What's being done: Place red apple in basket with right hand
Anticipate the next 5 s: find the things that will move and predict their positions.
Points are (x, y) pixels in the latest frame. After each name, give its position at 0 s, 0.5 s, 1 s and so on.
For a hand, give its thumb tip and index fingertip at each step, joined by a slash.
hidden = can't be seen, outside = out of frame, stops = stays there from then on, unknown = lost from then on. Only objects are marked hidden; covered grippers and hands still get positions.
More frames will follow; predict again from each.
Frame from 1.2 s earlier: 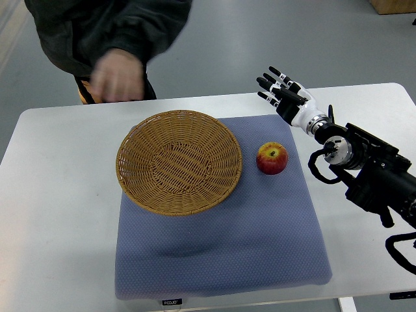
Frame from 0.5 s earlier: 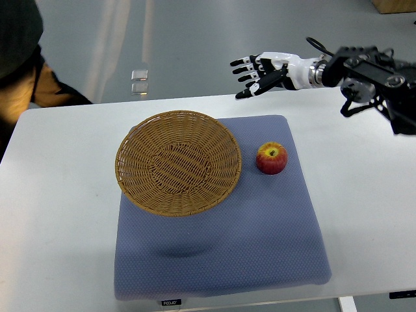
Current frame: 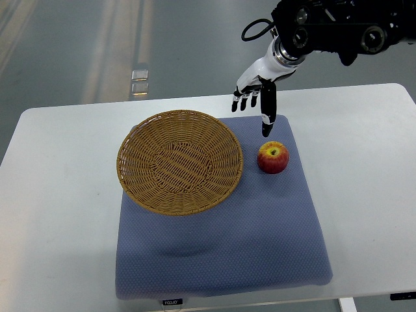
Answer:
red apple: (272, 158) (272, 158) (272, 158) (271, 158) (275, 138) (260, 98) (204, 92) (169, 116) (177, 147) (183, 155) (186, 160)
black and white robot hand: (265, 135)/(233, 111) (263, 149)/(241, 120) (271, 162)/(252, 131) (275, 171)/(259, 143) (277, 151)/(262, 128) (263, 111)/(245, 88) (209, 106)/(187, 82) (174, 131)/(152, 105) (182, 160)/(162, 136) (188, 167)/(169, 144) (192, 171)/(172, 147)

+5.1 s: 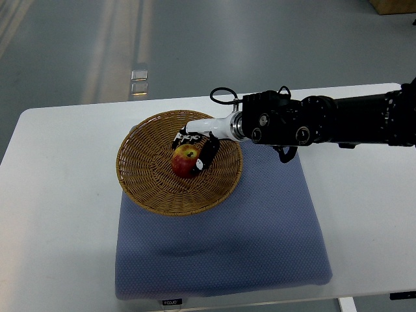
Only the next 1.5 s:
black and white robot hand: (193, 172)/(173, 148) (173, 150)/(150, 111) (196, 89)/(188, 58) (263, 42)/(276, 31)

